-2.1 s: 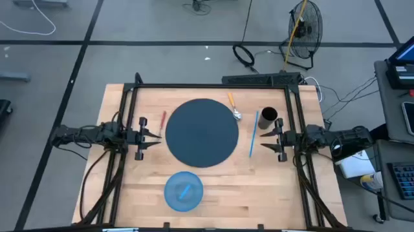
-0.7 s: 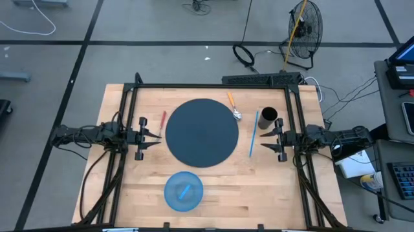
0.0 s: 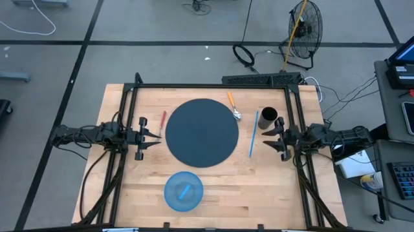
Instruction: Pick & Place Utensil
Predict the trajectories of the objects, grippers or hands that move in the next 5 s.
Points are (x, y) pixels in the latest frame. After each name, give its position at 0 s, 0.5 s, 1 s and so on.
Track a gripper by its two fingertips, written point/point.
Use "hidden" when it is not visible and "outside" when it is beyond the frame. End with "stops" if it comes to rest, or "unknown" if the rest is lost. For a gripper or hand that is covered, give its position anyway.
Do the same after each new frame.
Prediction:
robot's left gripper: (162, 138)/(161, 142) (161, 135)/(161, 139) (134, 113)/(133, 117) (128, 116)/(126, 119) (142, 118)/(139, 121) (150, 119)/(148, 122) (162, 120)/(161, 124) (166, 140)/(165, 143) (167, 164)/(167, 166) (167, 172)/(168, 176) (170, 171)/(171, 174)
robot's right gripper: (262, 143)/(260, 136) (266, 132)/(264, 127) (274, 126)/(271, 122) (273, 128)/(270, 124) (273, 128)/(269, 124) (274, 123)/(272, 118) (271, 127)/(268, 121) (258, 133)/(255, 125) (254, 131)/(252, 124) stops

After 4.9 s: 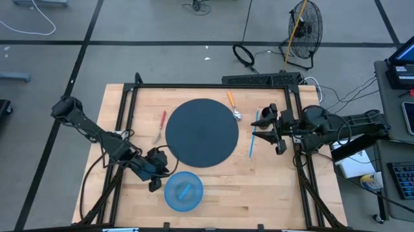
blue plastic bowl: (184, 191) (184, 191) (184, 191) (182, 192) (174, 194) (178, 189) (186, 167) (192, 146) (190, 126) stops
robot's left gripper: (169, 172)/(170, 175) (176, 171)/(177, 175) (175, 171)/(176, 178) (175, 175)/(175, 179) (174, 176)/(174, 177) (176, 173)/(176, 173) (182, 153)/(182, 153) (182, 134)/(182, 134) (178, 116)/(178, 116) (178, 119)/(179, 119) (180, 119)/(180, 119)

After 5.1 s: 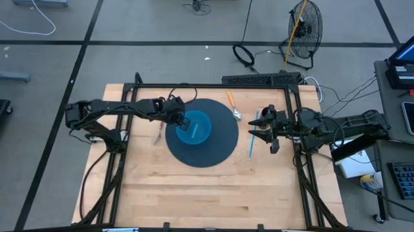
robot's left gripper: (181, 119)/(181, 119) (181, 118)/(181, 118) (181, 119)/(182, 120) (182, 122)/(183, 123) (181, 119)/(184, 121) (186, 118)/(188, 120) (172, 114)/(174, 116) (157, 113)/(160, 114) (158, 114)/(164, 117) (159, 116)/(163, 118) (160, 117)/(164, 119)

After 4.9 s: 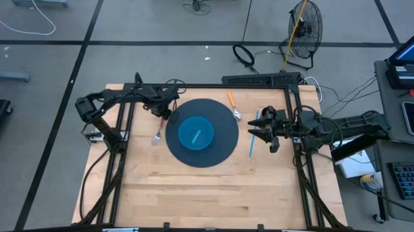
red-handled fork: (160, 128) (160, 128) (159, 128) (157, 127) (159, 124) (164, 117) (168, 110) (188, 107) (193, 116) (188, 119) (189, 121)
robot's left gripper: (161, 116)/(164, 118) (159, 120)/(163, 122) (162, 121)/(163, 121) (162, 120)/(163, 121) (161, 120)/(163, 120) (164, 115)/(164, 115) (170, 100)/(171, 100) (189, 99)/(189, 99) (196, 108)/(197, 108) (189, 111)/(190, 111) (190, 113)/(192, 113)

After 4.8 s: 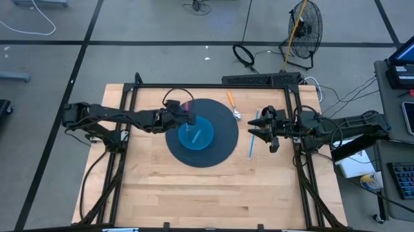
red-handled fork: (187, 119) (192, 123) (193, 124) (200, 128) stops
robot's left gripper: (187, 110)/(188, 111) (192, 115)/(194, 115) (192, 114)/(194, 115) (191, 114)/(195, 115) (192, 104)/(194, 107) (172, 101)/(174, 103) (169, 107)/(171, 110) (168, 106)/(170, 108) stops
robot's right gripper: (248, 129)/(248, 122) (248, 129)/(248, 122) (248, 129)/(248, 122) (248, 129)/(248, 122) (244, 128)/(244, 123) (237, 109)/(240, 105) (222, 100)/(224, 95) (231, 87)/(234, 84) (220, 84)/(223, 80) (223, 87)/(227, 85) (226, 89)/(230, 86)

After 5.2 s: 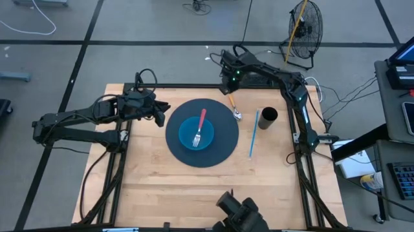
orange-handled spoon: (234, 106) (234, 106) (234, 106) (234, 106) (234, 106) (235, 106) (235, 106) (236, 106) (235, 103) (231, 90) (222, 90)
robot's right gripper: (230, 93)/(234, 91) (232, 103)/(237, 100) (229, 103)/(234, 101) (230, 102)/(235, 100) (231, 105)/(236, 102) (234, 105)/(237, 103) (235, 104)/(237, 104) (235, 105)/(236, 104) (233, 100)/(235, 99) (229, 85)/(230, 85) (221, 87)/(222, 86)

